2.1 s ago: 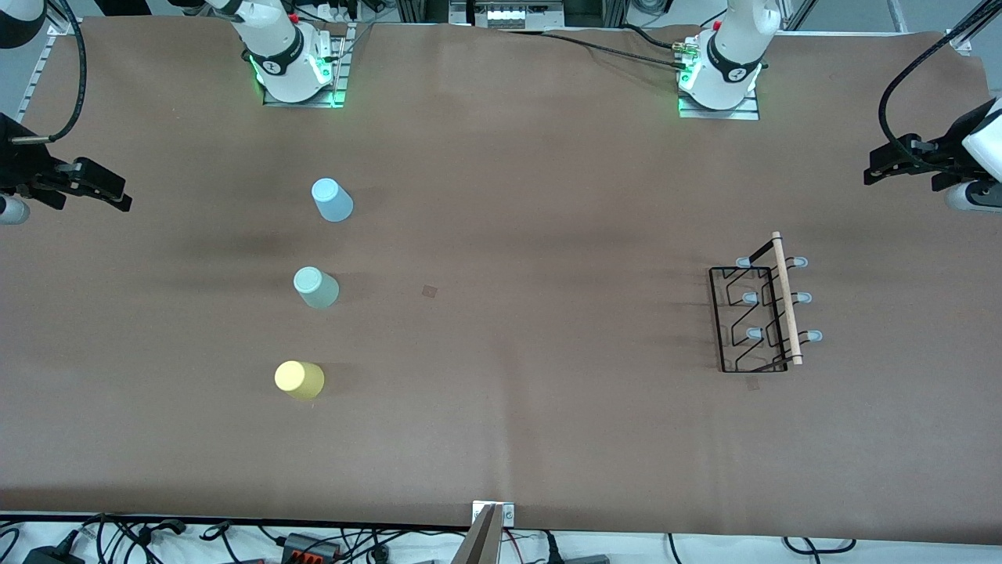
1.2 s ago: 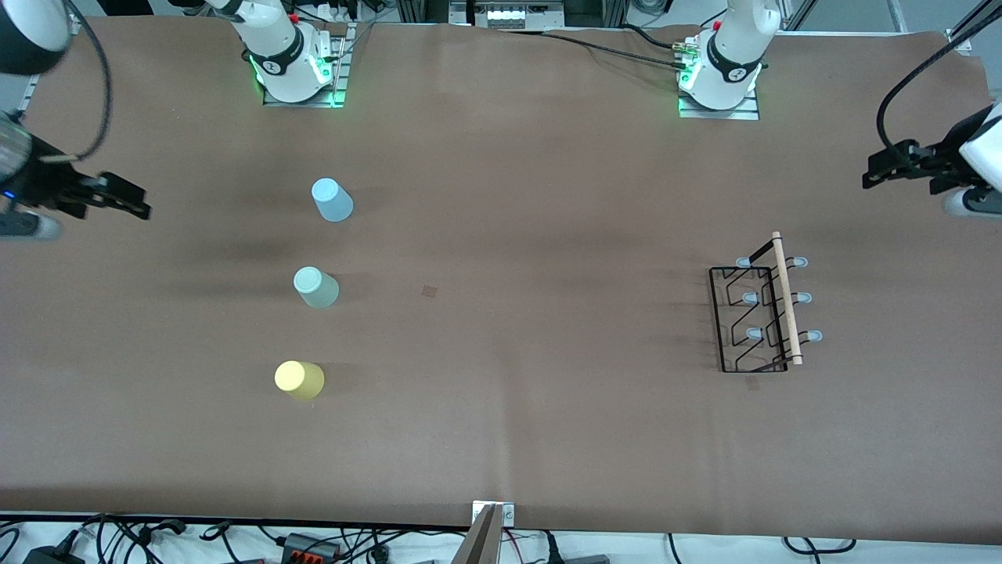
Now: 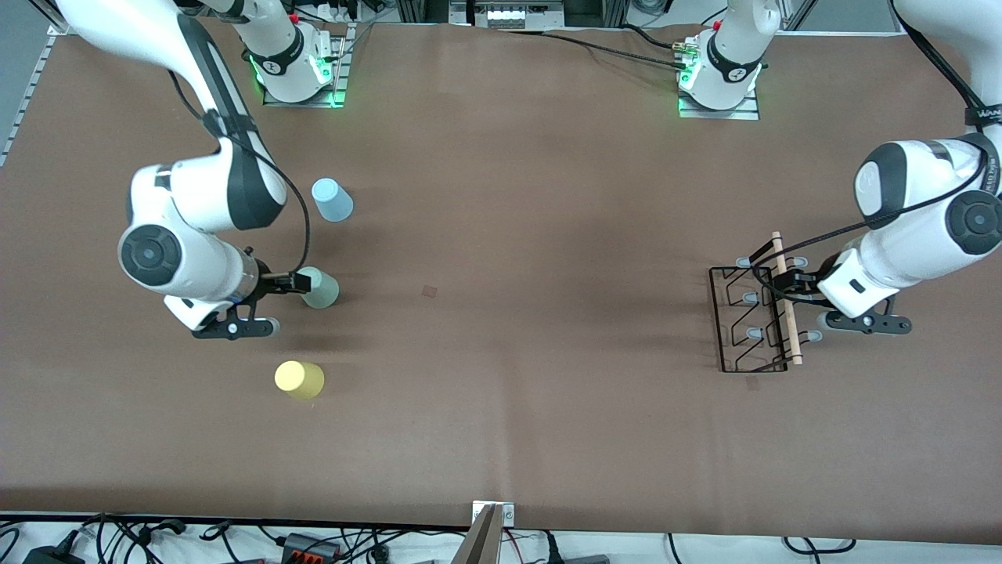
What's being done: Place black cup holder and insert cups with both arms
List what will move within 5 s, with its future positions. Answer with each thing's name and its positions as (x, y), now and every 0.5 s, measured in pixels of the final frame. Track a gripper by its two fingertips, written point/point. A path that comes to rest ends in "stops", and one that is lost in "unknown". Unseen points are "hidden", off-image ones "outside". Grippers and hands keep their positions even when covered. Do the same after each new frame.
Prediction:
black wire cup holder with wooden handle: (762, 309) (762, 309) (758, 309) (664, 299) (575, 290) (502, 293) (492, 291) stops
pale green cup: (316, 287) (316, 287) (316, 287) (316, 287) (316, 287) (316, 287) (316, 287) (333, 284) (351, 281) (422, 247) (441, 243)
robot's left gripper: (779, 294)/(826, 297) (767, 290)/(798, 291) (775, 289)/(783, 289) (689, 276)/(698, 277) (565, 261)/(573, 261) (496, 271)/(504, 271) (481, 269)/(489, 268) (484, 278)/(511, 280) (591, 300)/(648, 303) (722, 320)/(779, 316) (747, 284)/(806, 282)
robot's right gripper: (255, 290)/(301, 289) (273, 290)/(318, 290) (276, 292)/(321, 292) (283, 286)/(326, 287) (292, 277)/(333, 281) (290, 277)/(331, 281) (296, 278)/(325, 282) (282, 282)/(313, 285) (327, 267)/(359, 267) (402, 227)/(435, 227) (419, 226)/(451, 227)

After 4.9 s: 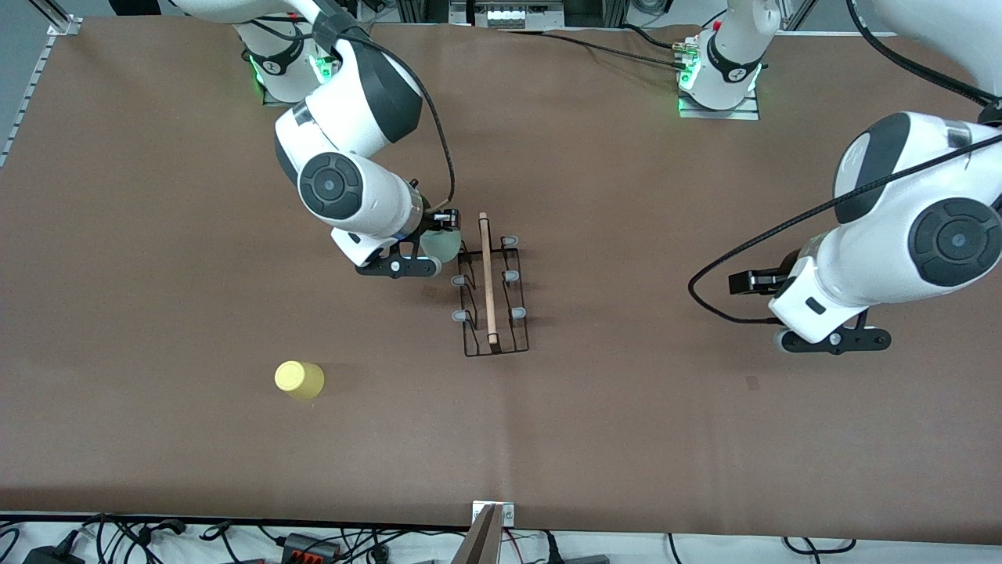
pale green cup: (438, 243) (449, 244) (456, 249) stops
yellow cup: (299, 379) (299, 379) (299, 379) (299, 379) (299, 379) (299, 379) (299, 379) (299, 379) (306, 372) (344, 340) (426, 309)
robot's left gripper: (740, 287)/(799, 285) (750, 282)/(810, 282) (761, 297)/(820, 295) (795, 278)/(851, 269) (858, 220)/(921, 207) (850, 217)/(915, 208) (839, 220)/(904, 222) (885, 195)/(954, 197) (880, 203)/(951, 206) stops
robot's right gripper: (416, 225)/(448, 226) (426, 227)/(458, 227) (435, 232)/(466, 232) (428, 240)/(474, 243) (305, 310)/(351, 325) (258, 363)/(304, 370) (268, 373)/(312, 376) (269, 377)/(311, 379) (270, 384)/(302, 383) (318, 340)/(353, 334) (403, 307)/(438, 303)

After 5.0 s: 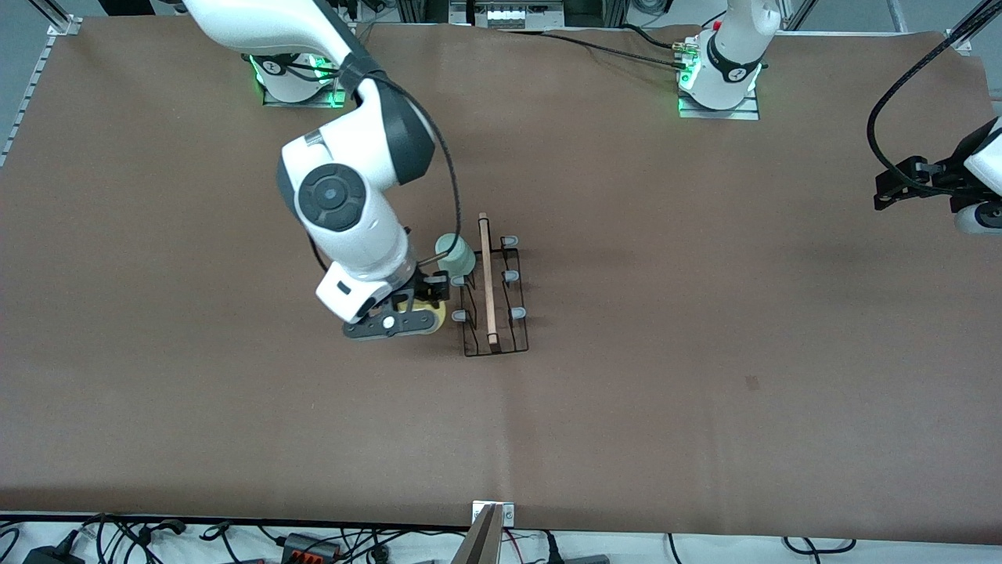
yellow cup: (424, 309) (448, 309) (457, 315) (462, 318) stops
robot's right gripper: (399, 308)/(434, 304) (425, 305)/(459, 301) (435, 313)/(469, 309) (444, 313)/(476, 309) (414, 307)/(463, 303) (321, 304)/(375, 309) (212, 320)/(269, 327) (59, 281)/(119, 285) (44, 265)/(105, 266) (72, 228)/(130, 229) (71, 208)/(130, 208)

